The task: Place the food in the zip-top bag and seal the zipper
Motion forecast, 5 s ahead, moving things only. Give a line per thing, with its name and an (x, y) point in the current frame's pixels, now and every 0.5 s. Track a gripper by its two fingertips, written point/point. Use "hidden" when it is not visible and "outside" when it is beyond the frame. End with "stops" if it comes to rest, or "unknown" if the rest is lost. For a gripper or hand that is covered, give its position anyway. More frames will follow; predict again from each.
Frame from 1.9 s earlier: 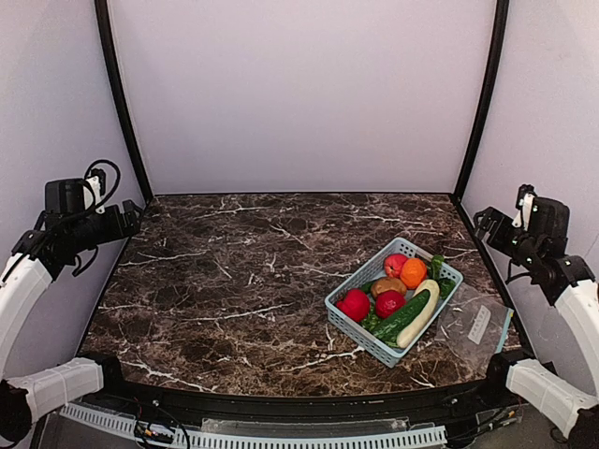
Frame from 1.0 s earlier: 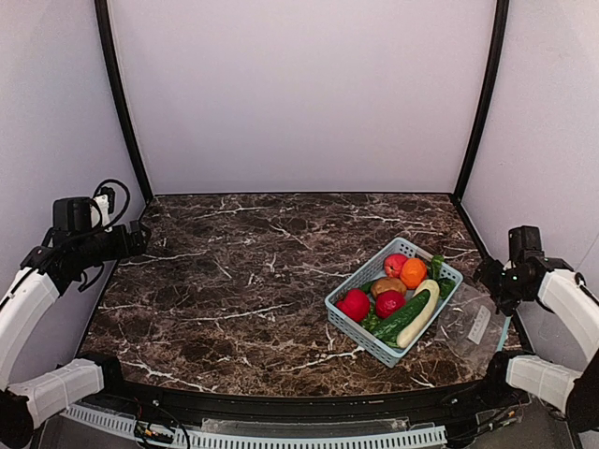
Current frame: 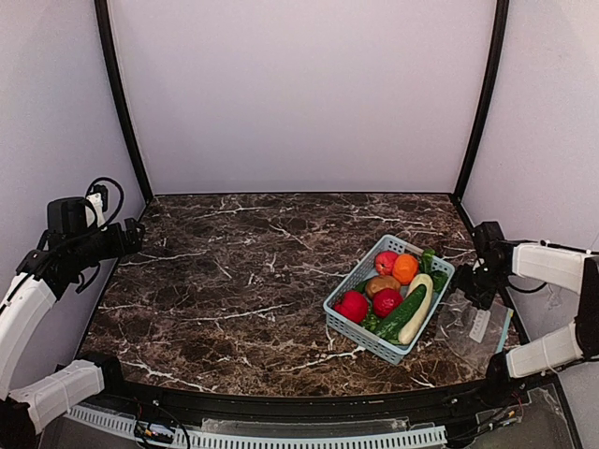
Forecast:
clear zip-top bag: (474, 326) (476, 325) (473, 324) (481, 284) (447, 268) (393, 260) (329, 258) (316, 256) (311, 259) (294, 243) (285, 224)
left gripper: (141, 226)/(144, 232) (141, 226)/(144, 232) (142, 227)/(145, 233) (155, 228)/(158, 232) (209, 242)/(212, 246) (275, 268)/(276, 272) (310, 260)/(311, 266) (313, 259)/(314, 264) (306, 262)/(306, 265) (286, 245)/(286, 247) (269, 221)/(269, 224)
right gripper: (452, 289)/(457, 278) (454, 294)/(457, 283) (458, 285)/(460, 283) (481, 244)/(482, 241) (442, 230)/(442, 227) (386, 221)/(386, 218) (316, 222)/(316, 219) (300, 220)/(300, 216) (300, 219)/(300, 215) (330, 205)/(333, 200) (331, 218)/(336, 212)

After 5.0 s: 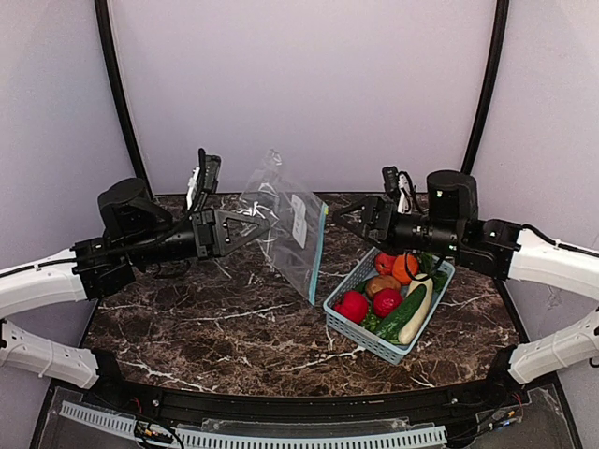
clear zip-top bag: (285, 224) (281, 211) (286, 204) (291, 202) (294, 203) (306, 214) (319, 226) (306, 274) (291, 313) stops
left gripper: (270, 223)/(270, 225) (256, 204)/(256, 207) (256, 204)/(256, 207) (259, 210)/(259, 213) (257, 216)/(257, 220) (248, 223)/(248, 227) (238, 229)/(239, 234) (250, 230)/(256, 243) (264, 233)/(272, 251) (270, 249)/(272, 258) (273, 252)/(273, 256)
right gripper: (331, 218)/(336, 212) (327, 212)/(331, 207) (323, 208)/(326, 204) (322, 205)/(324, 201) (328, 201)/(328, 198) (329, 214)/(329, 211) (329, 227)/(329, 224) (315, 273)/(315, 270) (302, 309)/(302, 307) stops

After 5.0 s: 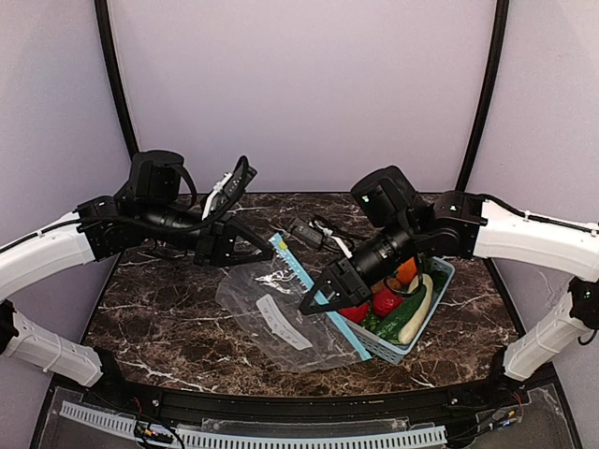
clear zip-top bag: (287, 311) (282, 311) (274, 309) (272, 312) (280, 313) (281, 313) (281, 307) (279, 301) (281, 296) (282, 291) (280, 286)
left gripper: (273, 253)/(273, 255) (274, 257)/(274, 260) (273, 266)/(273, 269) (271, 267)/(271, 269) (272, 267)/(272, 269) (272, 266)/(272, 268) (271, 260)/(271, 263) (269, 255)/(269, 258) (268, 251)/(268, 253) (266, 247)/(266, 250) (263, 242)/(263, 244)
right gripper: (300, 311)/(300, 308) (300, 307)/(300, 304) (296, 272)/(299, 264) (280, 269)/(283, 263) (279, 265)/(279, 262) (279, 264)/(279, 261) stops

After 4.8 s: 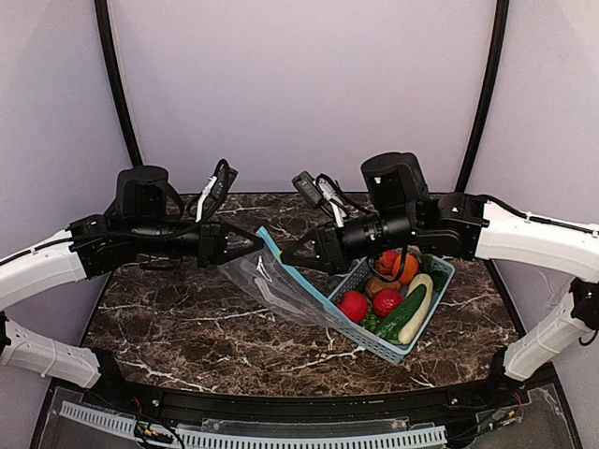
clear zip-top bag: (282, 287) (277, 283) (272, 283) (268, 283) (262, 283) (254, 284) (250, 284) (249, 283) (244, 301) (240, 322) (241, 320)
left gripper: (264, 243)/(264, 246) (260, 239)/(260, 241) (256, 237)/(256, 240) (252, 237)/(252, 240) (247, 238)/(247, 240) (239, 236)/(239, 239) (235, 234)/(235, 237) (233, 232)/(233, 235) (234, 253)/(234, 256) (236, 278)/(236, 281) (235, 277)/(235, 280)
right gripper: (281, 259)/(281, 256) (283, 263)/(283, 260) (286, 271)/(286, 268) (291, 281)/(291, 278) (296, 290)/(296, 287) (301, 300)/(301, 297) (306, 305)/(306, 302) (310, 309)/(310, 306) (296, 304)/(298, 299) (278, 299)/(281, 293) (274, 306)/(276, 301)

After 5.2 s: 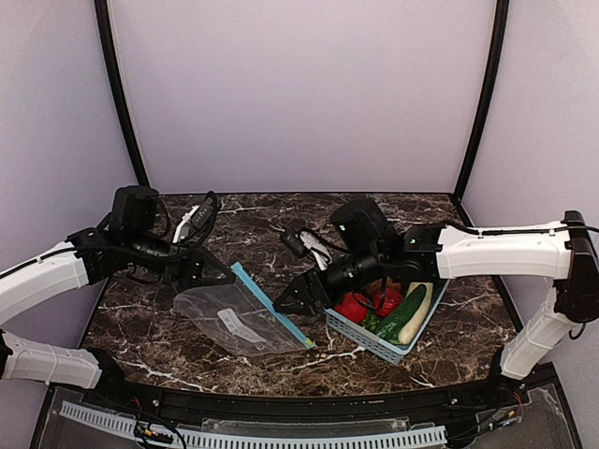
clear zip-top bag: (241, 318) (241, 315) (242, 318) (245, 321) (247, 324) (249, 327) (250, 330) (251, 337) (253, 345) (258, 357) (261, 365)
left gripper: (235, 277)/(235, 280) (235, 277)/(235, 279) (236, 276)/(236, 279) (237, 276)/(237, 279) (239, 276)/(239, 279) (241, 276)/(241, 279) (243, 276)/(243, 279) (244, 276)/(244, 279) (240, 283)/(241, 286) (226, 303)/(227, 307) (216, 335)/(218, 341)
right gripper: (273, 309)/(275, 303) (276, 305)/(277, 300) (280, 298)/(283, 293) (279, 303)/(281, 296) (279, 309)/(280, 299) (277, 312)/(277, 301) (271, 311)/(271, 300) (269, 306)/(269, 299) (268, 307)/(270, 301) (271, 317)/(272, 310) (272, 324)/(274, 316)

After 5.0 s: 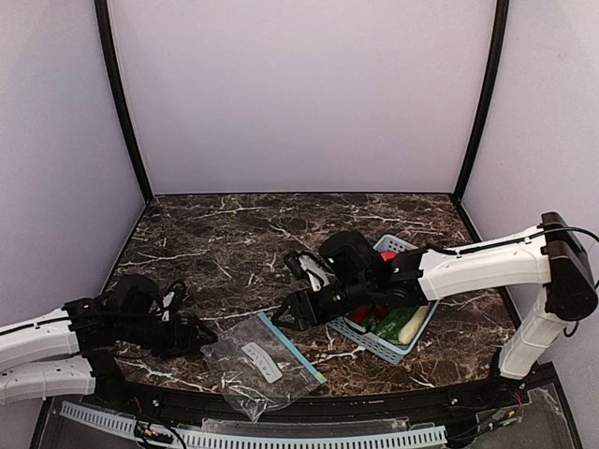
clear zip-top bag: (261, 365) (262, 365) (273, 360) (280, 324) stops
left gripper: (215, 335)/(217, 340) (221, 342)/(223, 347) (227, 341)/(227, 344) (248, 298)/(248, 302) stops
right gripper: (271, 324)/(274, 316) (274, 325)/(276, 318) (279, 320)/(280, 315) (307, 299)/(307, 296) (311, 301)/(311, 298) (314, 303)/(314, 300) (315, 302)/(315, 300) (315, 306)/(316, 302) (312, 312)/(313, 308) (310, 315)/(311, 311) (310, 317)/(311, 313)

